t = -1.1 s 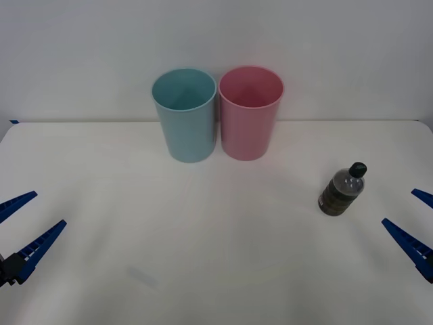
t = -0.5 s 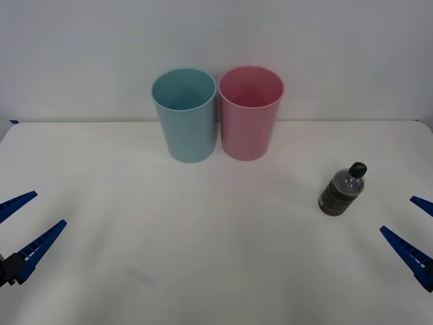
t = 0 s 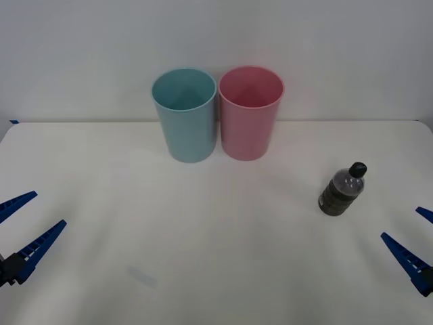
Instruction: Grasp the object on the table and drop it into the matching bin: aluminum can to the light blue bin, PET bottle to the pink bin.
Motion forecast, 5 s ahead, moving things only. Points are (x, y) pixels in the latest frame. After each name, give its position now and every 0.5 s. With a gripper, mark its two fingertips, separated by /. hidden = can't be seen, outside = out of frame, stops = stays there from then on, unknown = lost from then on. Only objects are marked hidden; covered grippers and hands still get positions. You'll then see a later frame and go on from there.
PET bottle with black cap: (342, 190) (342, 190) (342, 190) (342, 190) (342, 190) (342, 190) (341, 191) (340, 191) (339, 188) (339, 183) (341, 165)
robot's right gripper: (388, 236)/(419, 212) (376, 242)/(412, 218) (357, 236)/(391, 218) (342, 223)/(376, 208) (332, 211)/(366, 198) (325, 201)/(357, 189) (319, 193)/(352, 181) (322, 190)/(345, 182) (328, 187)/(335, 184) (327, 178)/(333, 175) (327, 162)/(333, 159)

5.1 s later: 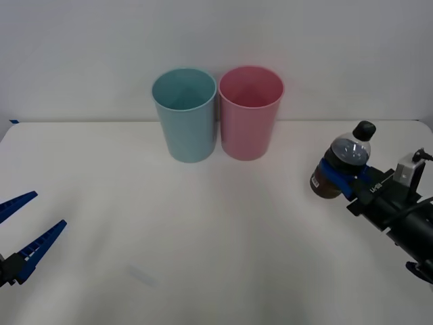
PET bottle with black cap: (341, 162) (338, 126) (318, 83) (295, 62) (275, 49) (262, 42) (257, 72) (251, 125) stops
robot's right gripper: (326, 159)/(332, 155) (321, 125)/(326, 121) (299, 85)/(305, 81) (278, 64)/(284, 61) (259, 50)/(265, 47) (248, 44)/(254, 42) (240, 48)/(262, 39) (245, 63)/(274, 47) (273, 94)/(303, 74) (308, 132)/(339, 108) (337, 171)/(368, 143)

